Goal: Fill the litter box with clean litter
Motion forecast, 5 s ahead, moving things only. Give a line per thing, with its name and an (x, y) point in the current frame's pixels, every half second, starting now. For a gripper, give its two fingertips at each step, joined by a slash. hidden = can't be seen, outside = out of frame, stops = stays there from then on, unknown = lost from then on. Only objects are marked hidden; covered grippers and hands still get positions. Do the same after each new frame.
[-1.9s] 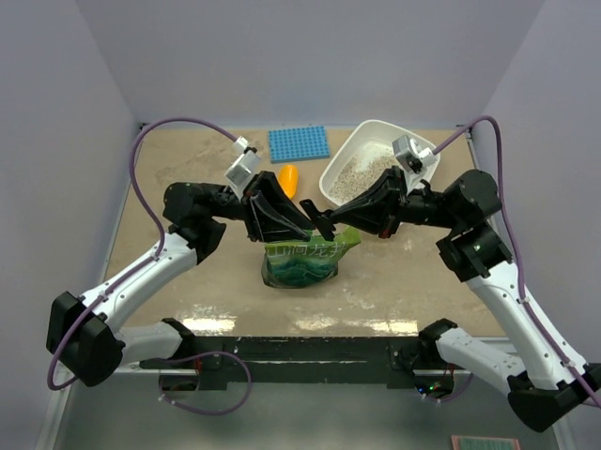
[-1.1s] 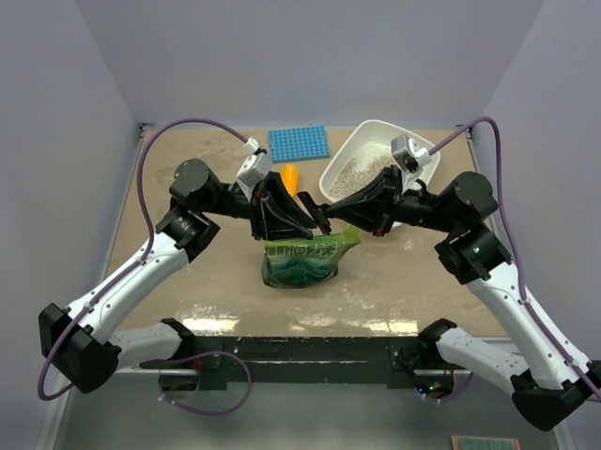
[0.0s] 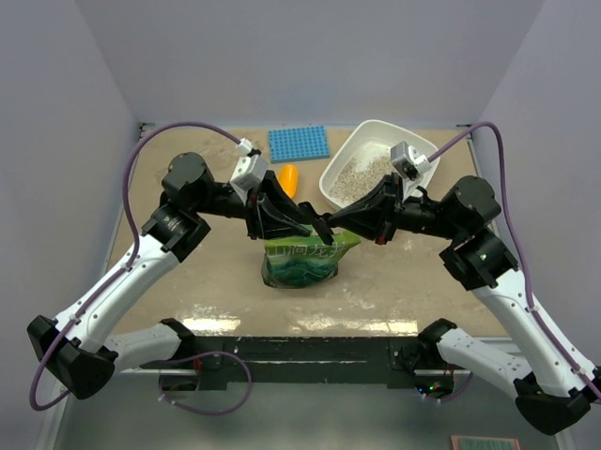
black bag clip: (317, 223) (317, 227) (317, 230) (318, 225) (318, 220) (317, 220) (316, 221) (318, 219) (324, 221) (330, 229) (329, 234)
robot's left gripper: (312, 222)/(310, 231) (314, 219)/(312, 228) (313, 225)/(313, 226) (315, 219)/(315, 220) (314, 219)/(314, 219) (314, 217)/(314, 218) (314, 217)/(314, 218) (311, 210)/(311, 223) (284, 199)/(291, 230) (284, 220)/(292, 245) (286, 234)/(292, 253)
robot's right gripper: (330, 217)/(330, 217) (328, 220)/(328, 220) (327, 228)/(328, 214) (333, 237)/(337, 210) (326, 231)/(331, 206) (325, 230)/(329, 206) (324, 229)/(327, 209) (322, 218)/(323, 215) (334, 215)/(334, 213) (339, 227)/(340, 224) (339, 231)/(340, 228)

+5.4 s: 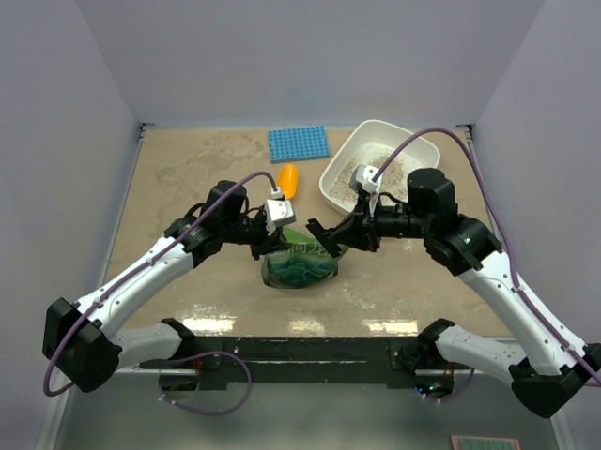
black bag clip: (324, 237) (315, 239) (306, 240) (304, 240) (304, 241) (314, 240) (316, 242) (319, 243) (326, 243) (332, 246) (330, 255)
robot's right gripper: (331, 235)/(331, 233) (315, 241)/(315, 238) (312, 237)/(311, 234) (308, 238)/(307, 235) (308, 239)/(307, 236) (318, 237)/(318, 234) (321, 240)/(321, 237) (328, 242)/(328, 239) (331, 241)/(331, 238) (340, 246)/(340, 244) (336, 256)/(336, 253)

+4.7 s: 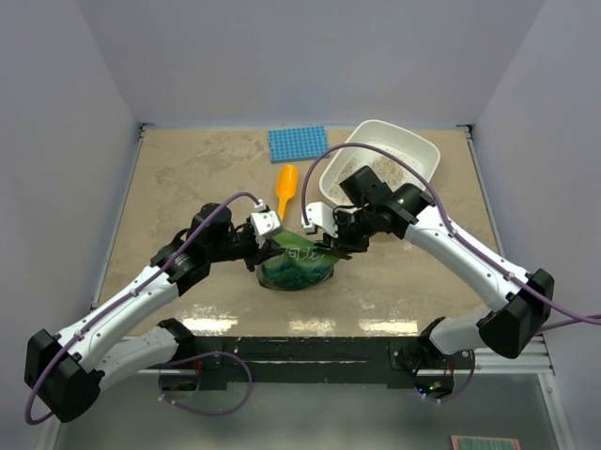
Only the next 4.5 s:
black bag clip: (332, 250) (327, 259) (324, 256) (321, 254) (320, 254) (319, 254) (317, 251) stops
robot's left gripper: (282, 249)/(282, 249) (281, 249)/(281, 249) (280, 248)/(280, 248) (279, 247)/(279, 247) (279, 248)/(279, 248) (280, 249)/(280, 249) (280, 248)/(280, 248) (279, 244)/(281, 247) (248, 144)/(280, 174) (227, 152)/(265, 168)
robot's right gripper: (339, 250)/(339, 247) (331, 258)/(331, 256) (327, 255)/(327, 253) (314, 248)/(314, 245) (316, 250)/(316, 247) (323, 254)/(323, 252) (325, 274)/(326, 239) (327, 204)/(355, 173) (339, 178)/(380, 165) (363, 165)/(407, 160)

